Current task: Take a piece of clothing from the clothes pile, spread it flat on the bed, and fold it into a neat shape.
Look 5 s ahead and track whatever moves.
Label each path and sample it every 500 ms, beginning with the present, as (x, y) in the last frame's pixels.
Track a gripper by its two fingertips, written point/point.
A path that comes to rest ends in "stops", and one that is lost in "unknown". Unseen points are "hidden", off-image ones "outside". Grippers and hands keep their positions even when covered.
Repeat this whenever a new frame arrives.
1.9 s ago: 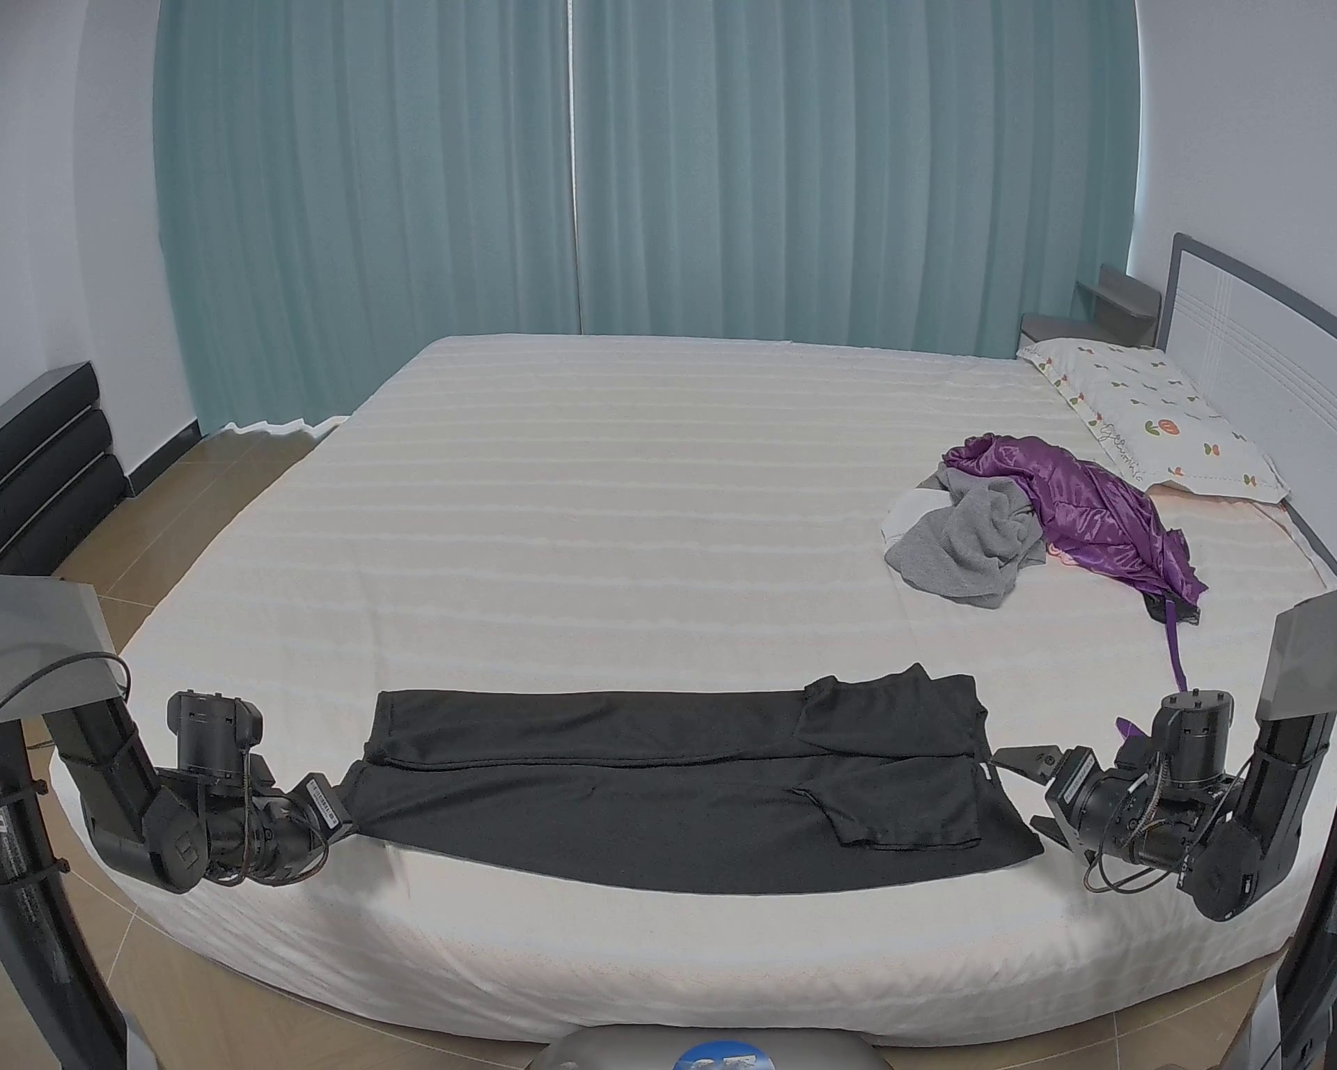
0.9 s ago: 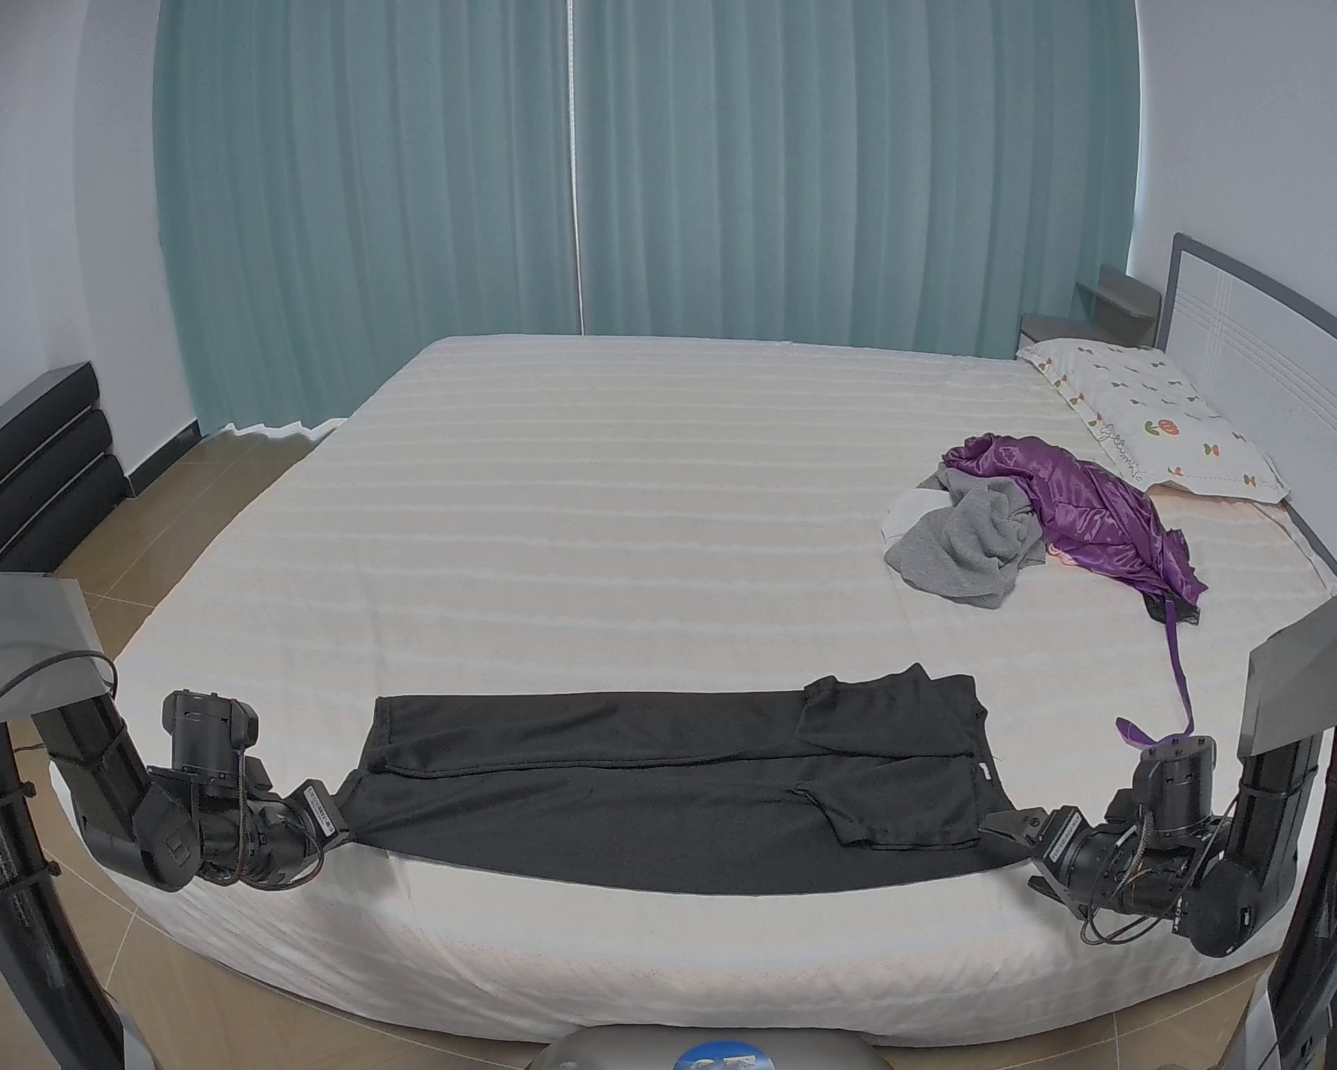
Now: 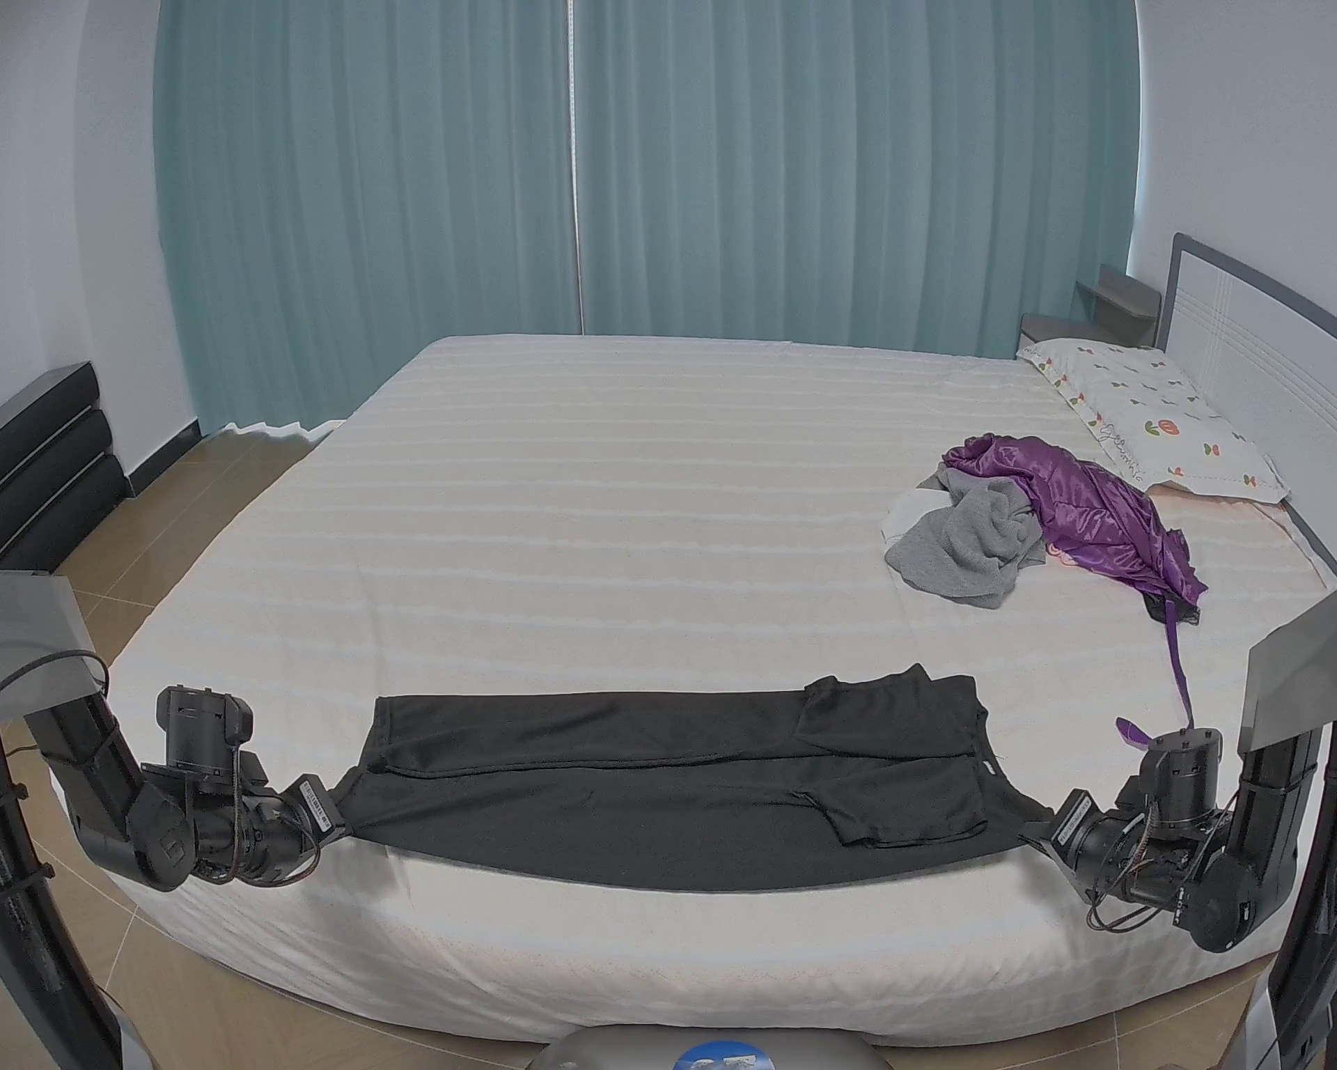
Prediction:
black garment: (700, 784) (700, 795) (700, 805) stops
robot's left gripper: (344, 828)/(347, 825) (338, 845)/(342, 842) (336, 873)/(340, 871) (323, 884)/(362, 867) (316, 838)/(378, 777) (373, 815)/(440, 754) (391, 780)/(395, 777) (381, 759)/(385, 755) (357, 799)/(422, 737) (358, 805)/(419, 743) (382, 787)/(394, 775)
robot's right gripper: (1025, 832)/(1027, 835) (1036, 843)/(1038, 846) (1037, 866)/(1040, 869) (1012, 862)/(1054, 891) (1055, 773)/(1104, 824) (1063, 752)/(1108, 807) (1055, 761)/(1100, 815) (1054, 756)/(1097, 813) (1051, 756)/(1094, 813) (1045, 762)/(1089, 819) (1040, 764)/(1082, 824)

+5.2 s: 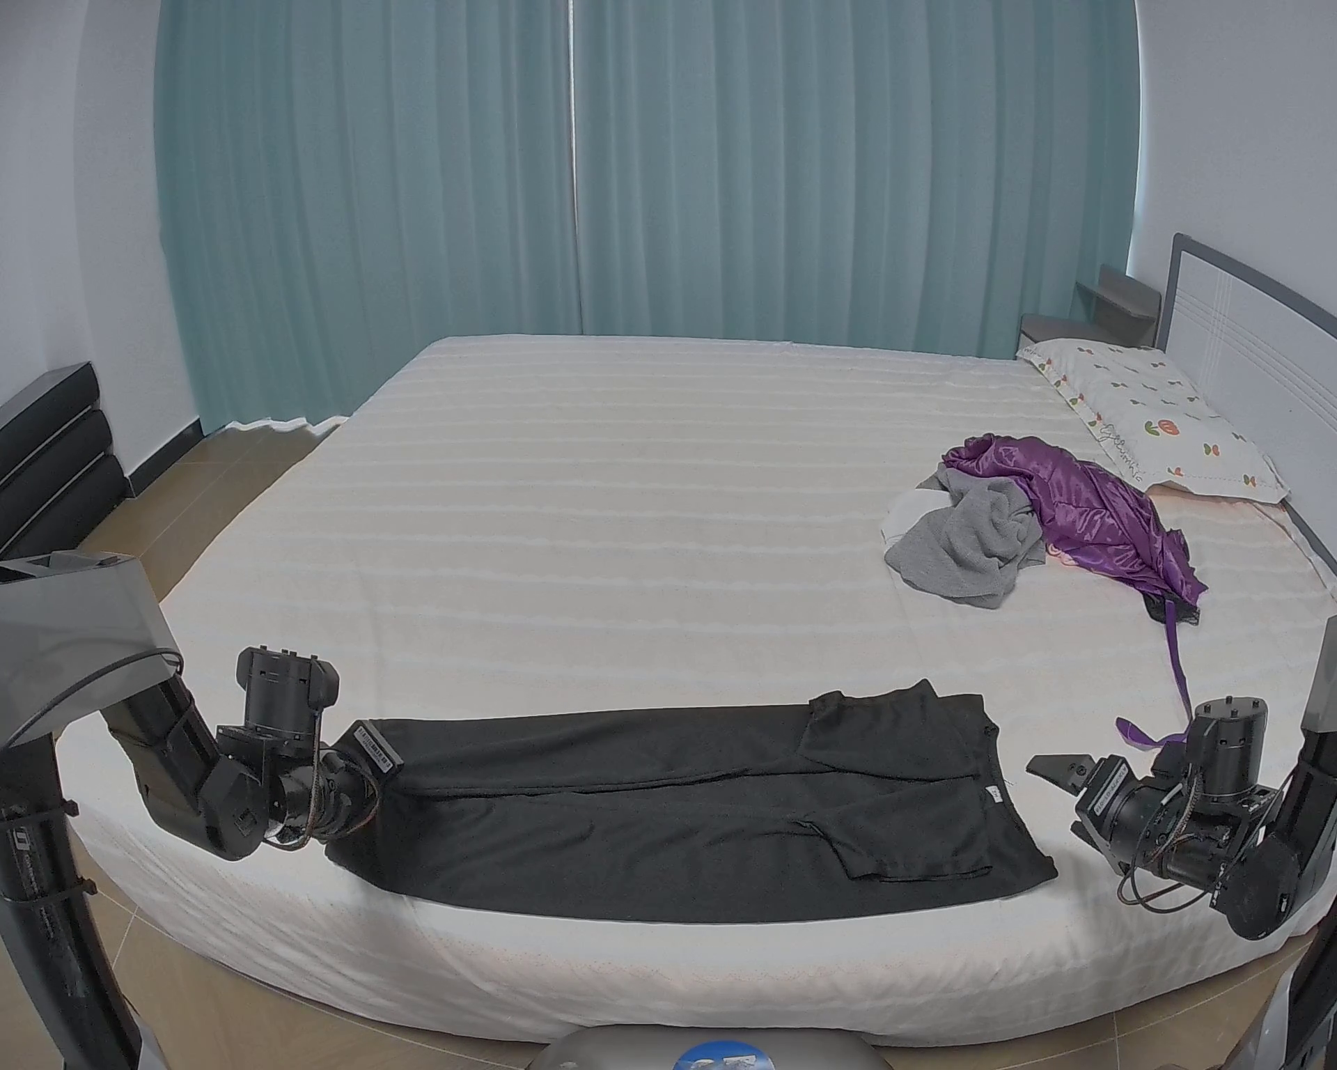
robot's left gripper: (383, 775)/(387, 770) (380, 761)/(384, 757) (379, 756)/(383, 752) (378, 754)/(382, 750) (376, 755)/(380, 751) (347, 785)/(405, 719) (357, 781)/(407, 723) (369, 737)/(373, 732) (364, 736)/(368, 732) (362, 742)/(366, 738) (337, 749)/(390, 684)
robot's right gripper: (1033, 766)/(1076, 826) (994, 764)/(1035, 829) (964, 746)/(1008, 811) (940, 727)/(987, 788) (970, 742)/(973, 746) (955, 722)/(987, 764) (950, 722)/(986, 770) (980, 746)/(982, 750) (988, 756)/(990, 759) (988, 781)/(992, 786) (980, 720)/(1020, 790)

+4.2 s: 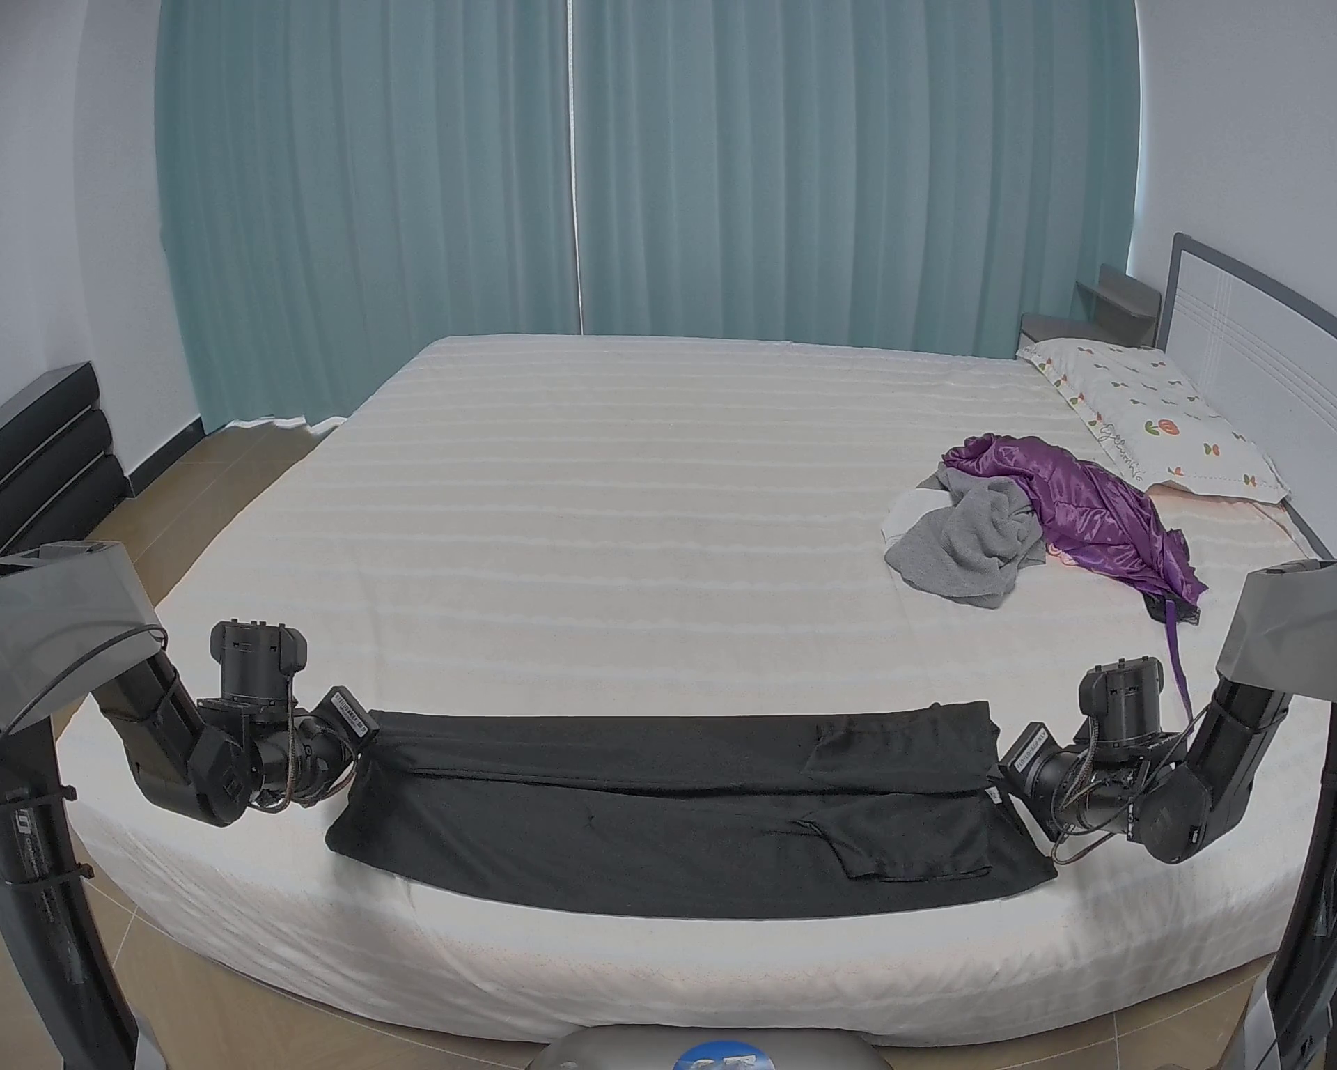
robot's left gripper: (363, 738)/(366, 734) (351, 759)/(378, 729) (344, 713)/(394, 647) (384, 711)/(433, 637) (413, 739)/(466, 667) (401, 780)/(456, 714) (391, 765)/(446, 697) (350, 697)/(399, 625) (360, 698)/(419, 649) (369, 720)/(424, 682) (378, 695)/(382, 692)
robot's right gripper: (994, 774)/(996, 777) (972, 760)/(1003, 802) (987, 713)/(1022, 787) (989, 721)/(1021, 796) (986, 736)/(1018, 811) (984, 745)/(1017, 820) (983, 746)/(1016, 821) (983, 740)/(1015, 814) (977, 753)/(1010, 826) stops

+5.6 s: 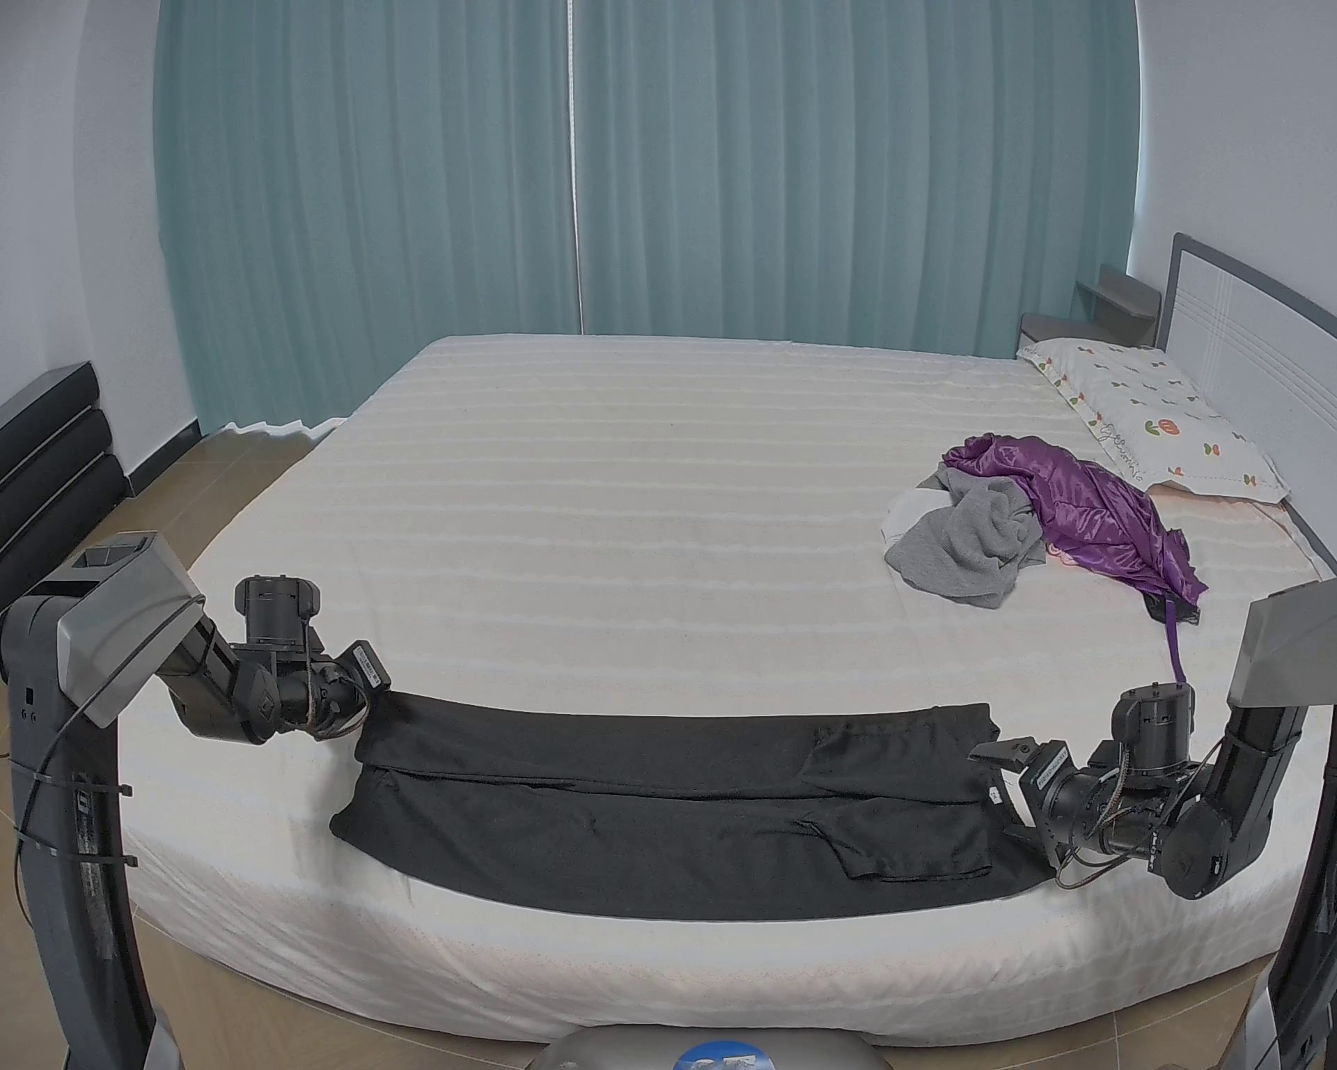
black garment: (691, 807) (691, 807) (691, 807) (689, 787) (687, 772) stops
robot's left gripper: (380, 686)/(384, 684) (355, 712)/(409, 663) (330, 774)/(385, 718) (321, 794)/(374, 738) (342, 818)/(395, 767) (337, 820)/(392, 769) (339, 823)/(394, 771) (338, 823)/(393, 771) (337, 825)/(392, 773) (339, 824)/(393, 769) (350, 803)/(402, 743)

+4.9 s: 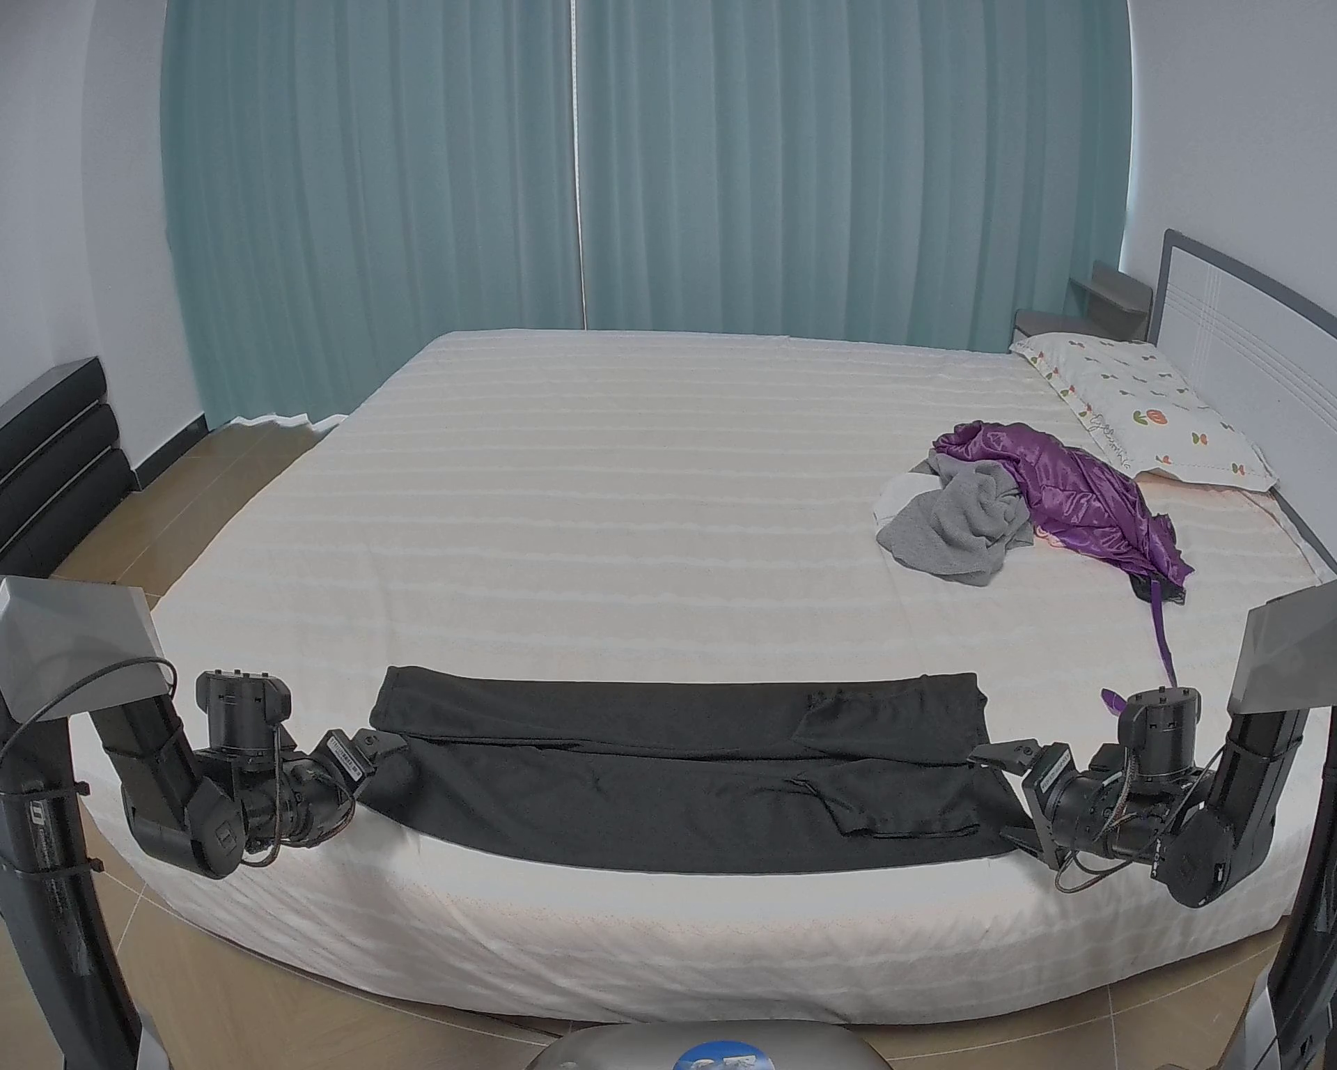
black garment: (687, 769) (687, 769) (684, 771) (683, 771) (683, 771) (685, 783) (687, 797) stops
robot's left gripper: (350, 803)/(400, 742) (361, 804)/(364, 801) (353, 819)/(356, 816) (350, 820)/(357, 813) (315, 811)/(370, 749) (309, 791)/(362, 727) (334, 741)/(390, 681) (355, 757)/(421, 726) (366, 769)/(426, 741) (388, 760)/(394, 757) (385, 751)/(390, 748)

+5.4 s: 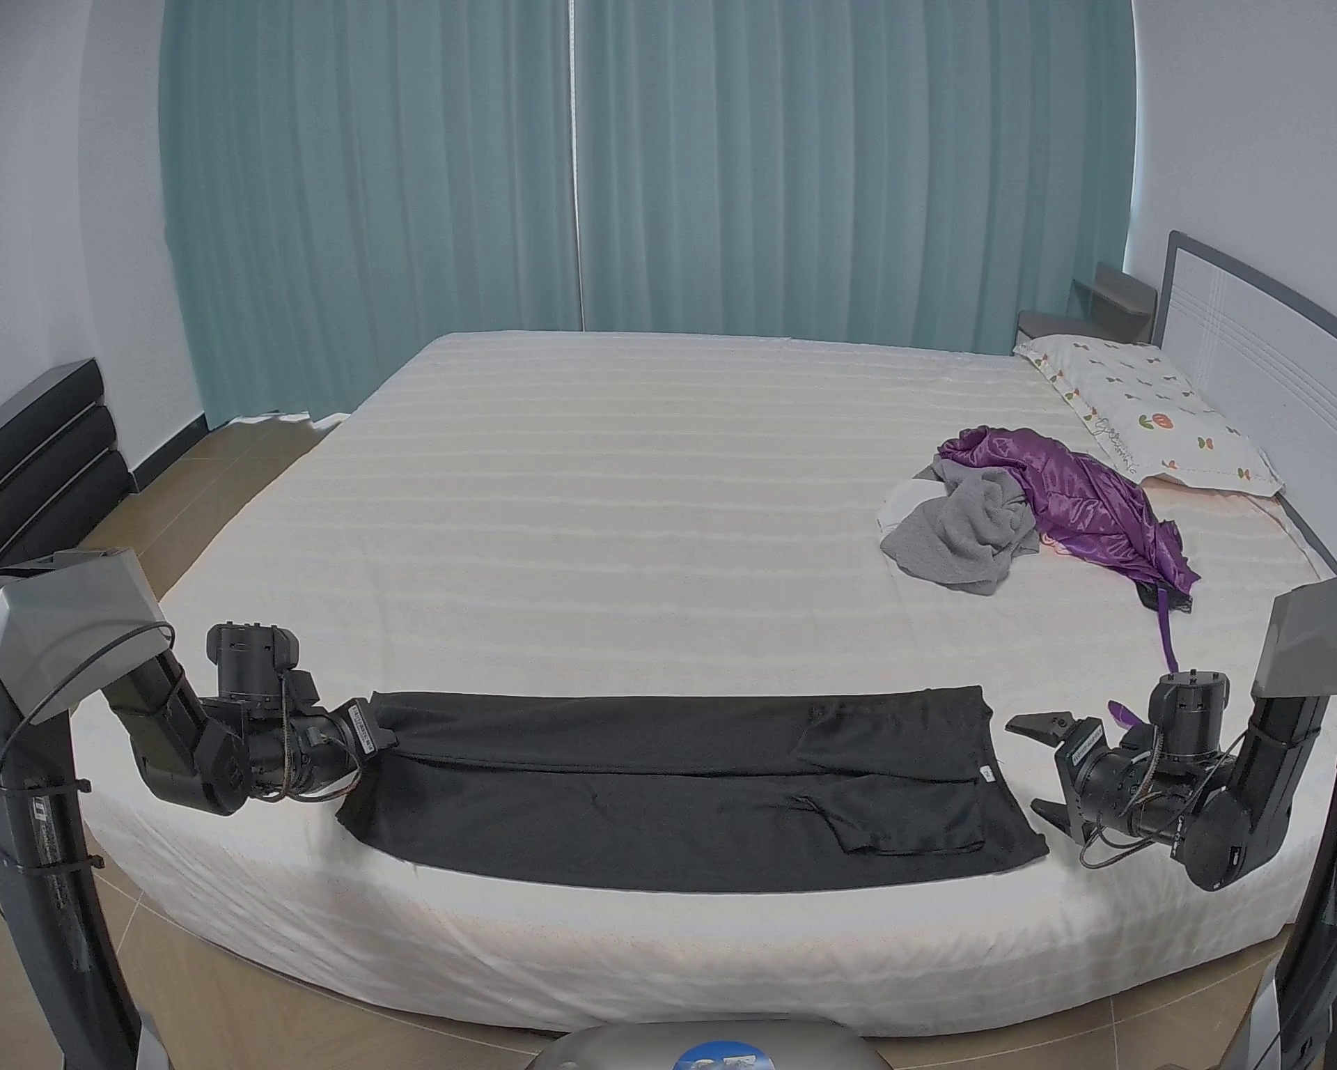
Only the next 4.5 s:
black garment: (687, 788) (674, 775) (649, 767) (602, 768) (556, 770) (531, 779) (531, 794) (531, 794) (538, 794) (568, 794)
robot's left gripper: (385, 739)/(390, 736) (393, 721)/(398, 718) (410, 688)/(416, 685) (472, 689)/(479, 686) (549, 688)/(557, 685) (605, 708)/(620, 702) (573, 742)/(667, 697) (460, 750)/(531, 679) (432, 782)/(486, 700) (413, 829)/(461, 747)

